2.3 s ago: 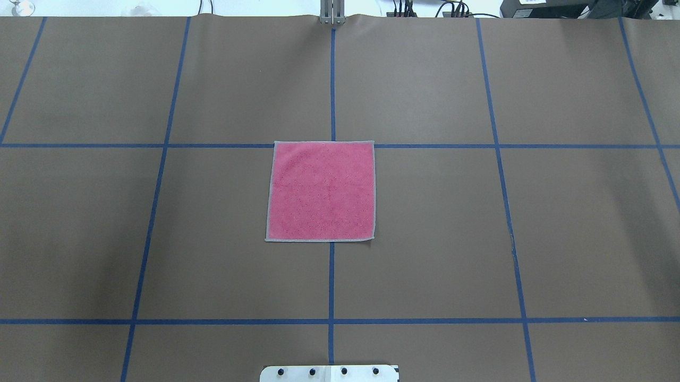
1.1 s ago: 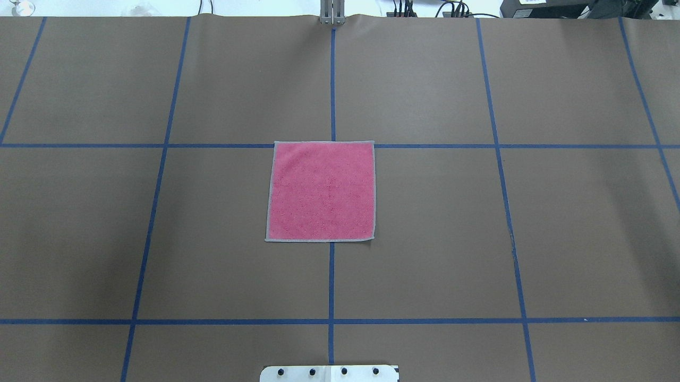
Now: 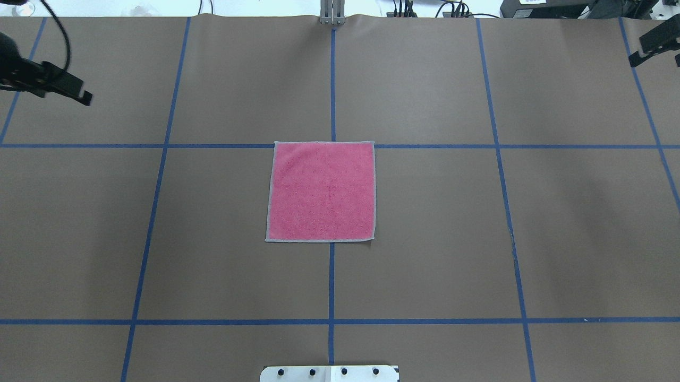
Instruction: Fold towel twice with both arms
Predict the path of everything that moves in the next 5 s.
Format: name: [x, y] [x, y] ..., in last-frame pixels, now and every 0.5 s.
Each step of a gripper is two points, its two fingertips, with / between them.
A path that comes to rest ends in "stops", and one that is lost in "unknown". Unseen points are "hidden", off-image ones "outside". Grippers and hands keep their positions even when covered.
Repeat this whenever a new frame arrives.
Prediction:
robot's left gripper: [41, 93]/[83, 101] [130, 130]/[170, 126] [180, 159]/[218, 150] [192, 167]/[230, 157] [193, 167]/[231, 157] [193, 166]/[231, 157] [192, 166]/[230, 156] [191, 165]/[229, 156] [192, 165]/[230, 156] [194, 165]/[232, 155] [199, 163]/[237, 153]
robot's right gripper: [633, 63]/[675, 62] [524, 100]/[562, 107] [432, 158]/[469, 169] [368, 199]/[403, 213] [353, 217]/[386, 231] [354, 223]/[382, 235] [356, 225]/[380, 236] [355, 229]/[375, 238] [359, 233]/[366, 236] [361, 234]/[361, 234] [361, 225]/[362, 225]

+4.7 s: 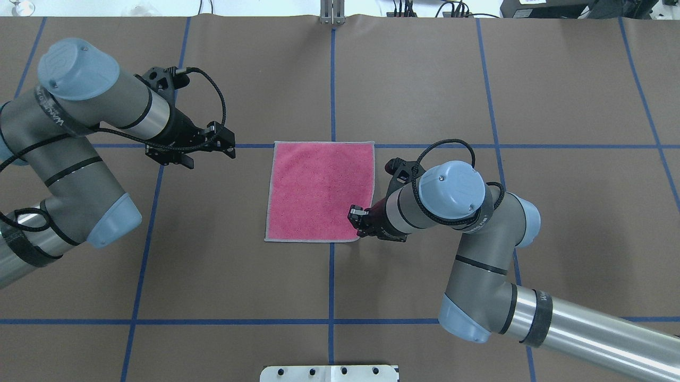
robot's left gripper: [195, 165]/[233, 155] [203, 162]/[240, 152] [216, 174]/[253, 164] [242, 202]/[278, 190] [261, 223]/[296, 212] [267, 230]/[299, 220] [270, 232]/[297, 224] [274, 236]/[299, 229] [275, 240]/[300, 232] [279, 240]/[302, 233] [286, 238]/[304, 232]
robot's right gripper: [360, 233]/[360, 233] [363, 221]/[364, 221] [365, 215]/[366, 215] [368, 208]/[369, 209] [370, 206]/[370, 206] [370, 205]/[370, 205] [370, 204]/[371, 204] [370, 204]/[370, 204] [370, 202]/[371, 202] stops

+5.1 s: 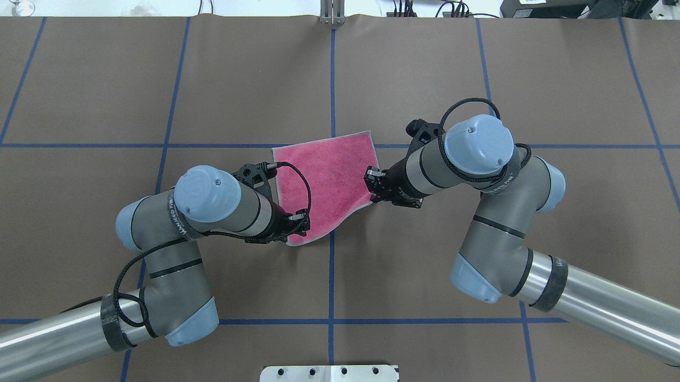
pink and grey towel: [326, 185] [326, 185] [326, 185] [326, 185] [327, 185] [327, 187] [327, 195] [327, 199] [327, 196] [329, 190] [329, 187]
robot's left gripper: [287, 238]/[304, 232] [292, 237]/[299, 235] [292, 238]/[298, 236] [295, 238]/[295, 237] [296, 233]/[297, 233] [294, 228]/[294, 228] [283, 234]/[283, 234] [282, 240]/[282, 240] [279, 222]/[279, 222] [286, 194]/[286, 194] [277, 182]/[277, 182]
robot's right gripper: [373, 198]/[373, 199] [373, 198]/[373, 199] [373, 198]/[374, 199] [373, 199]/[374, 199] [373, 199]/[374, 200] [372, 202]/[373, 202] [376, 208]/[376, 209] [372, 214]/[372, 214] [375, 207]/[375, 207] [372, 198]/[373, 198] [374, 188]/[374, 188]

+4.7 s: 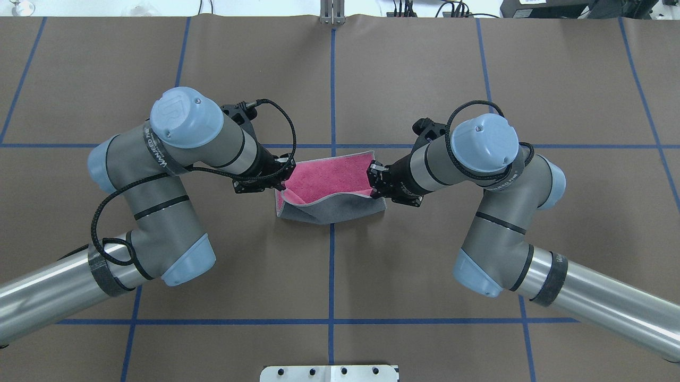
robot's left gripper: [282, 187]/[283, 187] [275, 181]/[275, 181] [274, 182]/[274, 182] [275, 180]/[276, 180] [274, 179]/[275, 179] [273, 178]/[273, 178] [271, 177]/[272, 177] [270, 177]/[271, 177] [269, 178]/[278, 173] [256, 176]/[289, 157] [246, 151]/[280, 129]
robot's right gripper: [373, 195]/[373, 195] [376, 183]/[376, 183] [380, 175]/[380, 175] [375, 169]/[375, 169] [375, 166]/[375, 166] [370, 162]/[370, 162] [369, 162]/[369, 162] [370, 162]/[370, 162] [366, 159]/[373, 164] [357, 149]/[386, 171] [364, 153]/[394, 175]

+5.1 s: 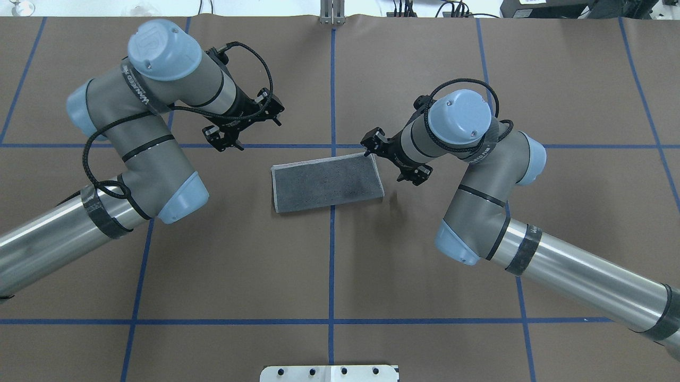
pink and grey towel: [327, 183] [327, 183] [327, 183] [327, 183] [327, 183] [327, 184] [327, 188] [329, 192] [327, 203] [315, 226] [302, 248]
robot's left gripper: [242, 146]/[277, 124] [234, 138]/[268, 115] [232, 136]/[267, 113] [232, 136]/[266, 113] [232, 136]/[266, 114] [231, 135]/[265, 112] [223, 125]/[257, 101] [219, 122]/[254, 99] [218, 122]/[253, 99] [213, 123]/[248, 100] [206, 125]/[241, 102]
robot's right gripper: [367, 155]/[397, 178] [367, 163]/[398, 185] [361, 172]/[392, 193] [362, 175]/[391, 194] [369, 181]/[383, 190] [376, 186]/[376, 187] [372, 190]/[372, 190] [376, 198]/[377, 198] [373, 213]/[373, 213] [330, 265]/[331, 265] [291, 283]/[291, 283]

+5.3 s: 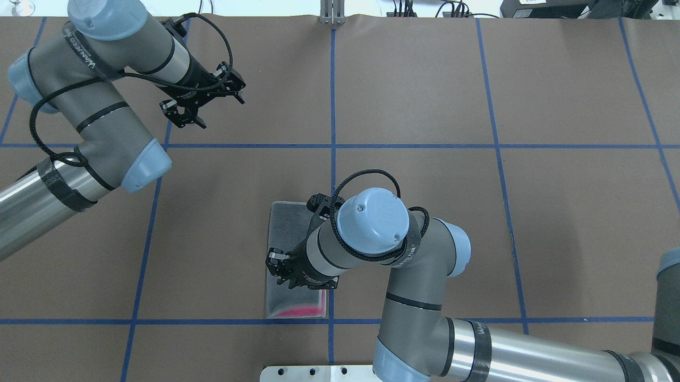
robot's left gripper: [205, 125]/[240, 103] [204, 125]/[239, 104] [202, 136]/[238, 114] [229, 203]/[264, 177] [251, 279]/[286, 255] [259, 322]/[296, 300] [260, 324]/[297, 303] [260, 323]/[295, 303] [266, 318]/[289, 305] [271, 315]/[287, 306] [274, 313]/[286, 306]
robot's right gripper: [281, 282]/[287, 284] [272, 256]/[310, 271] [335, 185]/[374, 201] [393, 143]/[430, 156] [401, 136]/[438, 148] stops

